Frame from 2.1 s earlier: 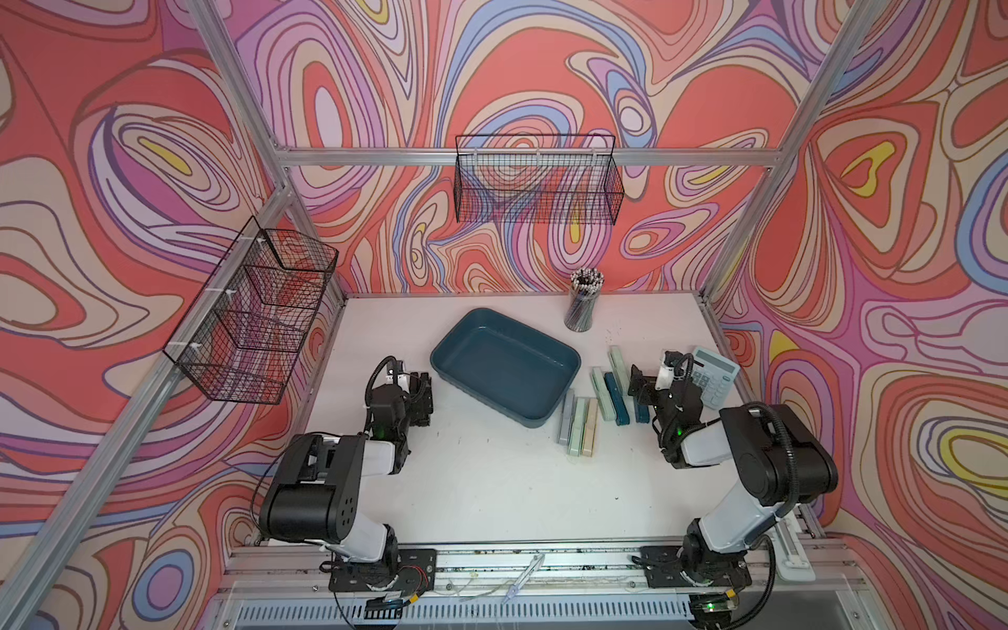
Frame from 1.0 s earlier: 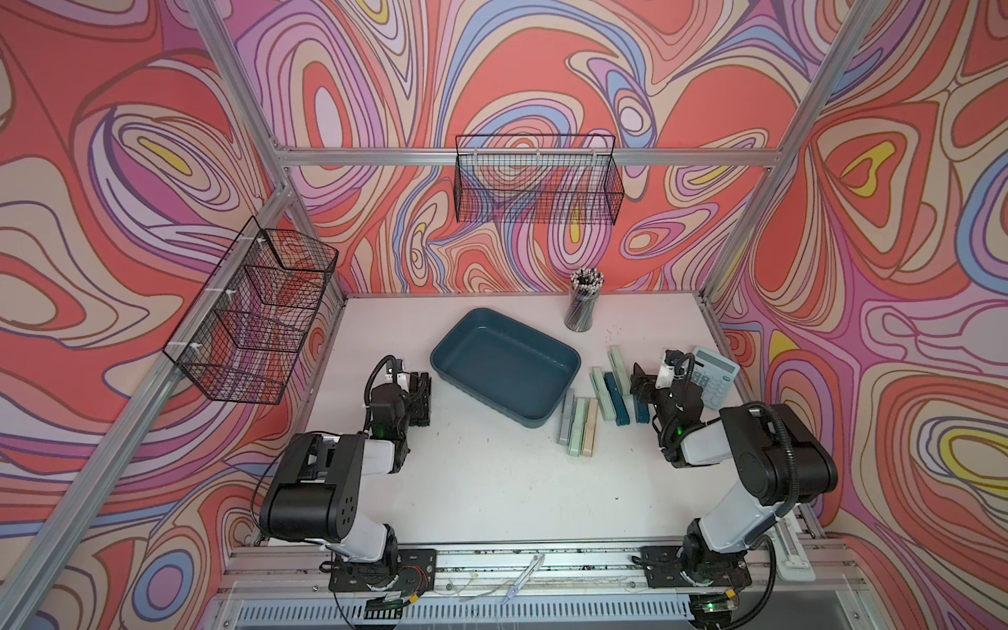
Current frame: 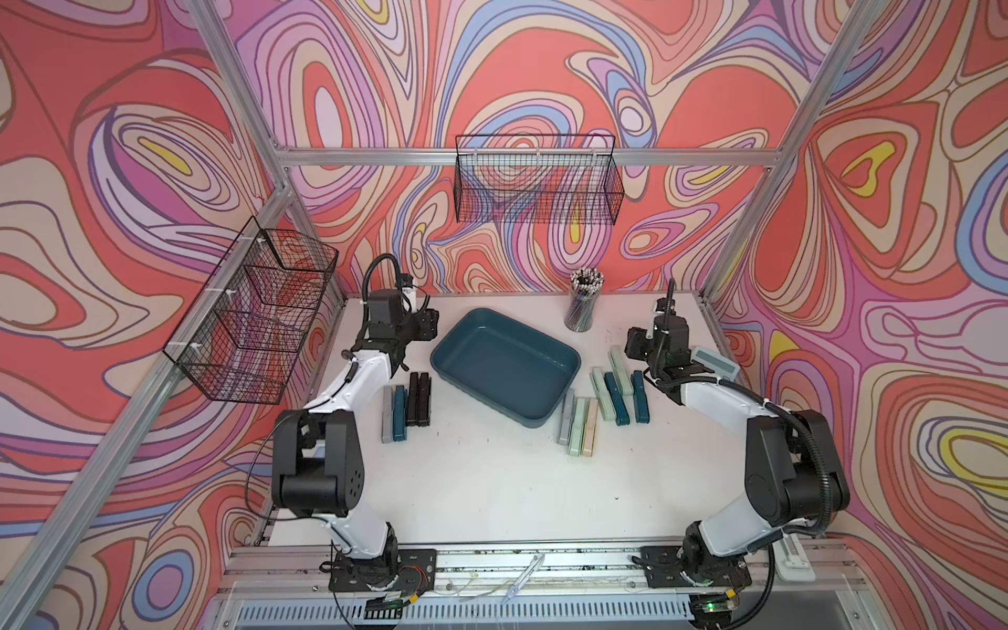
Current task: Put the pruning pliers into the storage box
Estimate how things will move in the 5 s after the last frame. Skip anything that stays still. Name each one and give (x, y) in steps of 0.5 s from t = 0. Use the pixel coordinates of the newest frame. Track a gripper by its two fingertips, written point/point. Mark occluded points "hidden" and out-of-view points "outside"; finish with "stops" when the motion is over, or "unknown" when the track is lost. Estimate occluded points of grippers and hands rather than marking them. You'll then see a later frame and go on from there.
pale green pruning pliers: (619, 369) (619, 369) (619, 369) (619, 369) (619, 369) (619, 369) (619, 369) (583, 359) (519, 368) (483, 378) (469, 378)
beige pruning pliers: (589, 427) (589, 427) (589, 427) (589, 427) (596, 429) (601, 432) (603, 437) stops
grey pruning pliers: (565, 416) (565, 416) (565, 416) (567, 416) (573, 421) (578, 424) stops
left gripper: (428, 317)/(435, 329) (446, 321)/(454, 332) (446, 328)/(454, 335) (439, 346)/(449, 351) (439, 358)/(450, 362) (440, 367)/(451, 369) (441, 370)/(452, 371) (442, 374)/(452, 376) (443, 380)/(453, 381) stops
right gripper: (628, 343)/(647, 345) (619, 361)/(638, 361) (616, 365)/(635, 365) (614, 369)/(632, 369) (611, 372)/(629, 371) (610, 373)/(627, 371) (611, 372)/(627, 370) (576, 362)/(590, 360) (512, 371)/(526, 370) (477, 381)/(490, 381) (465, 378)/(478, 379)

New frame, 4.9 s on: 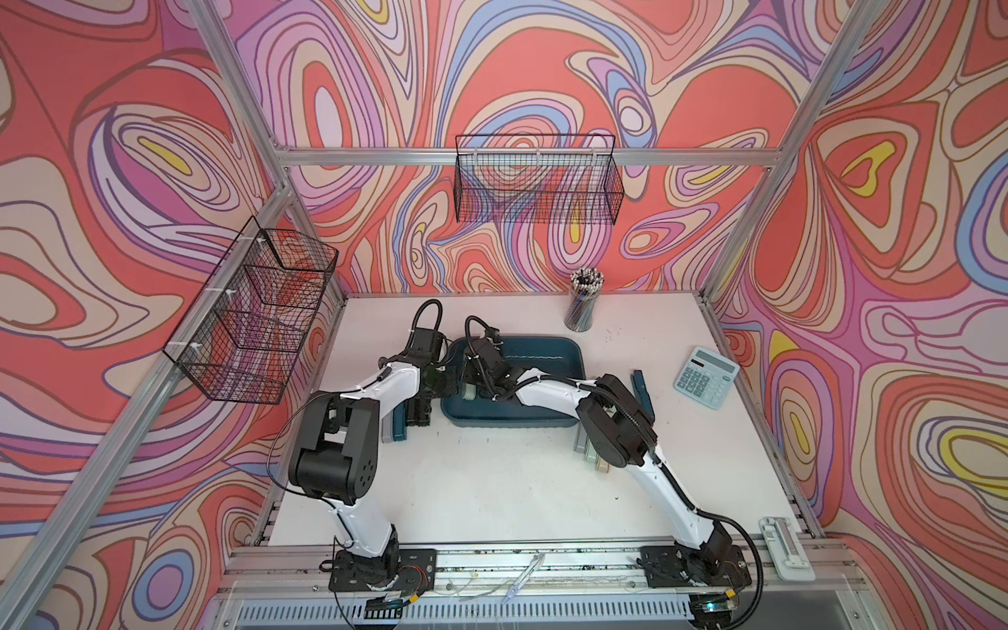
dark teal pruning pliers: hidden hidden (617, 400) (617, 400) (617, 400) (617, 400) (616, 398) (616, 395) (608, 354) (532, 364) (501, 374)
right gripper: (465, 380)/(477, 380) (466, 373)/(482, 375) (539, 332)/(556, 334) (593, 378)/(607, 373) (613, 400)/(627, 392) (614, 405)/(628, 397) (614, 405)/(627, 398) (610, 402)/(624, 397) (603, 369)/(617, 365) (526, 375)/(540, 375) (495, 381)/(508, 381)

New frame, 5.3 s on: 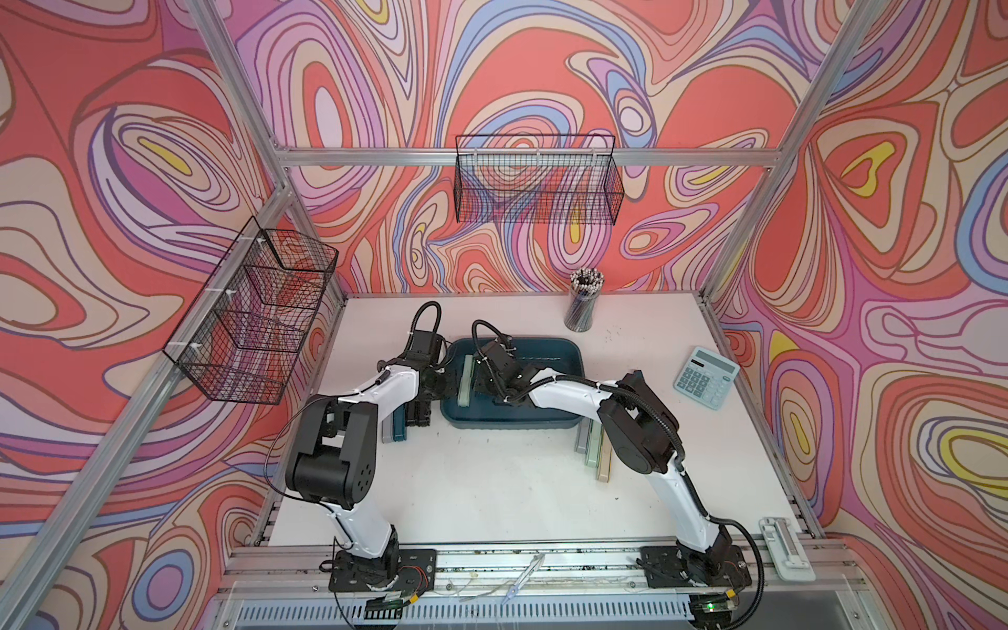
pale green pruning pliers: hidden hidden hidden hidden (603, 402) (603, 402) (603, 402) (602, 402) (600, 400) (602, 395) (603, 380)
right gripper: (476, 384)/(488, 384) (472, 383)/(486, 383) (469, 382)/(484, 383) (472, 379)/(488, 380) (498, 359)/(514, 360) (568, 372)/(585, 369) (604, 398)/(618, 391) (604, 408)/(617, 400) (601, 411)/(613, 403) (599, 406)/(611, 400) (600, 394)/(613, 389)

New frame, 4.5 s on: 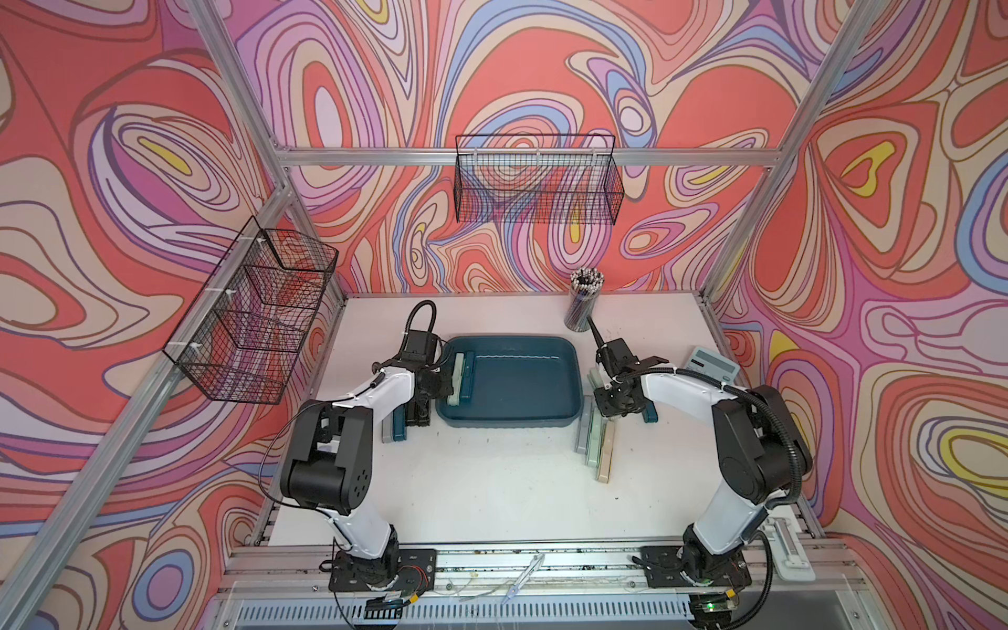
pale green pruning pliers: (602, 395) (603, 380) (544, 368) (499, 367) (484, 376) stops
right gripper: (599, 406)/(611, 400) (600, 394)/(613, 389) (540, 385)/(553, 382) (494, 382)/(506, 381) (478, 385)/(491, 385) (476, 383)/(490, 384) (499, 368)/(515, 371) (564, 402)/(581, 405) (599, 446)/(615, 450) (596, 457)/(613, 461) (597, 468)/(613, 471)

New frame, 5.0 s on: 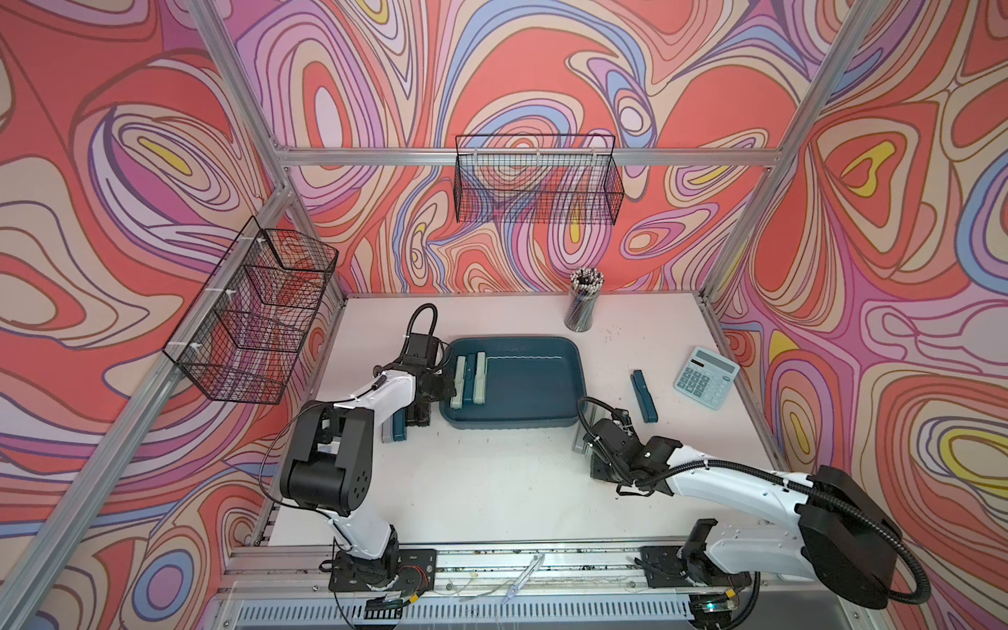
beige pruning pliers: hidden hidden (600, 421) (550, 380) (513, 375) (500, 378) (496, 378) stops
right gripper: (597, 468)/(613, 471) (598, 469)/(612, 472) (593, 449)/(605, 452) (543, 402)/(555, 403) (507, 391)/(519, 391) (493, 387)/(506, 387) (490, 382)/(505, 382) (487, 376)/(504, 378) (529, 364)/(546, 365) (568, 382)/(584, 384) (590, 437)/(606, 440)

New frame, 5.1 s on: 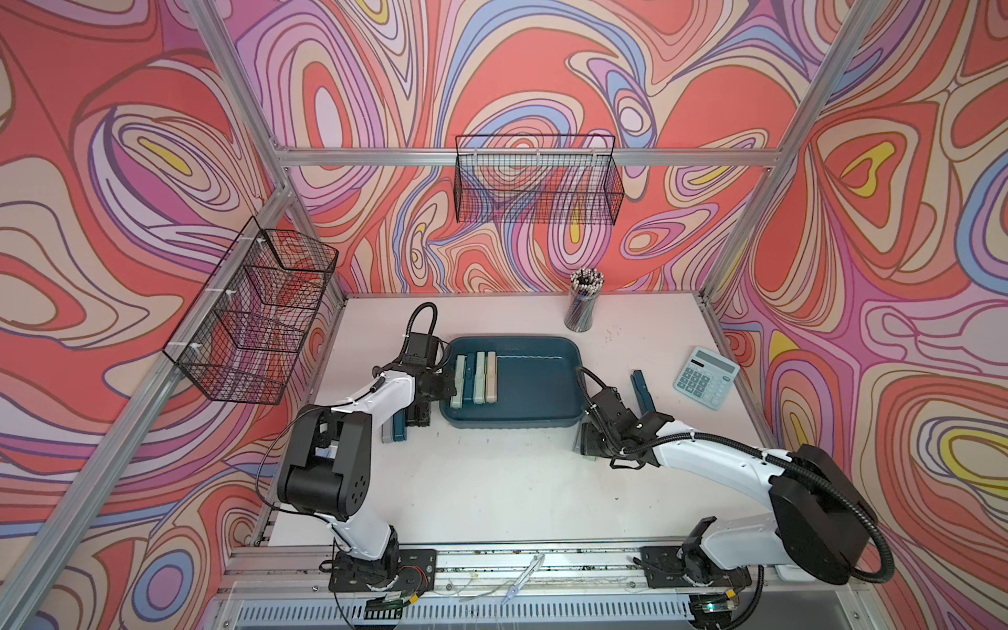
pale green pruning pliers: (595, 432) (595, 432) (595, 433) (602, 434) (603, 426) (597, 393) (546, 373) (511, 373) (504, 376) stops
right gripper: (584, 443)/(602, 446) (584, 448)/(602, 451) (586, 456)/(600, 457) (595, 454)/(608, 456) (596, 444)/(608, 446) (590, 409)/(603, 410) (542, 387)/(555, 386) (507, 385)/(520, 384) (499, 384)/(512, 384) stops

